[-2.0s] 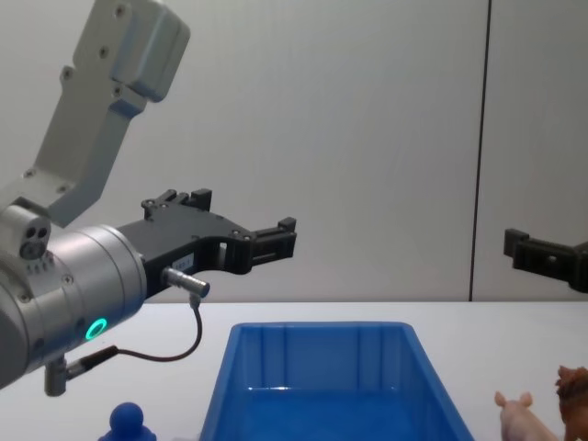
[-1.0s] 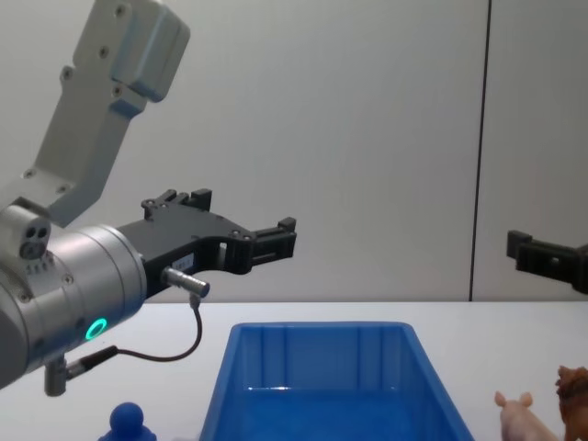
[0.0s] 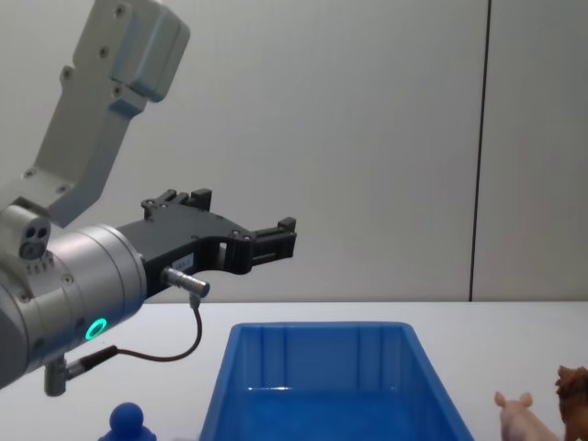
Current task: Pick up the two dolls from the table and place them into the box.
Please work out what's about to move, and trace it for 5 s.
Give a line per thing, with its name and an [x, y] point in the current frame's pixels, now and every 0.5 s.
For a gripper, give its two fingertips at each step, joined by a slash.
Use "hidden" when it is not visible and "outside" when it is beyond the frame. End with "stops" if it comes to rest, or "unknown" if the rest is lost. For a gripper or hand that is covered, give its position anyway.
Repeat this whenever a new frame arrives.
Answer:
brown toy lion: [582, 412] [582, 412] [582, 412] [585, 385] [529, 346] [457, 304] [385, 262] [341, 350] [298, 437] stops
right gripper: outside [579, 439]/[586, 413] [580, 439]/[586, 424] [582, 431]/[586, 413] [524, 394]/[538, 376] [450, 349]/[476, 333] [377, 305]/[413, 289] [386, 312]/[438, 288] [396, 319]/[463, 288] [456, 373]/[526, 345] [491, 429]/[562, 408]

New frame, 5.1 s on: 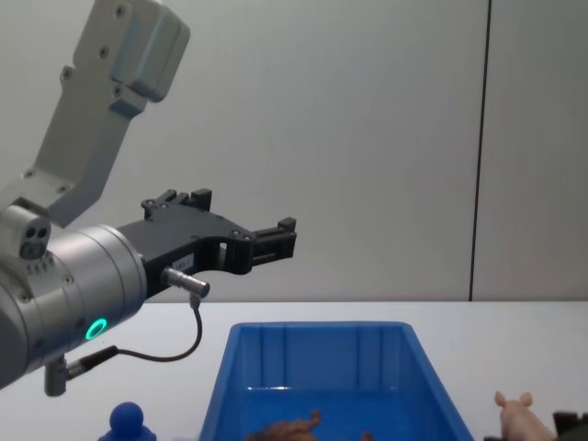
pink toy pig: [526, 428] [520, 425] [515, 385] [499, 323] [415, 335] [353, 401] stops
left gripper: [288, 226]/[204, 197] [288, 226]/[204, 197] [288, 226]/[204, 197] [288, 226]/[204, 197] [288, 226]/[204, 197] [288, 226]/[204, 197] [283, 228]/[198, 199] [268, 234]/[183, 205] [246, 255]/[160, 225] [193, 334]/[106, 301] [141, 413]/[52, 378]
right gripper: [491, 439]/[561, 422] [503, 439]/[551, 439] [502, 406]/[542, 399] [481, 350]/[521, 334] [408, 325]/[451, 307] [369, 333]/[424, 309] [397, 333]/[463, 304] [448, 336]/[516, 305] [491, 337]/[559, 306] [495, 337]/[563, 305] [500, 336]/[567, 305]

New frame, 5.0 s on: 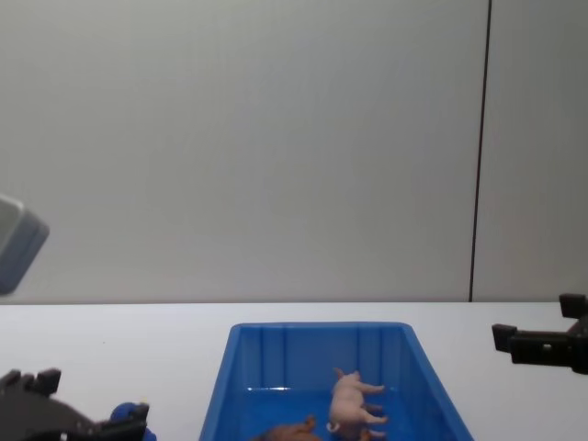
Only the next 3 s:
blue toy figure: [127, 435] [127, 435] [127, 435] [120, 425] [149, 373] [203, 296] [268, 371]
left gripper: [141, 413]/[52, 378] [153, 438]/[71, 402] [160, 439]/[91, 415] [146, 435]/[97, 415] [171, 385]/[131, 366] [224, 308]/[186, 290] [306, 277]/[248, 245]

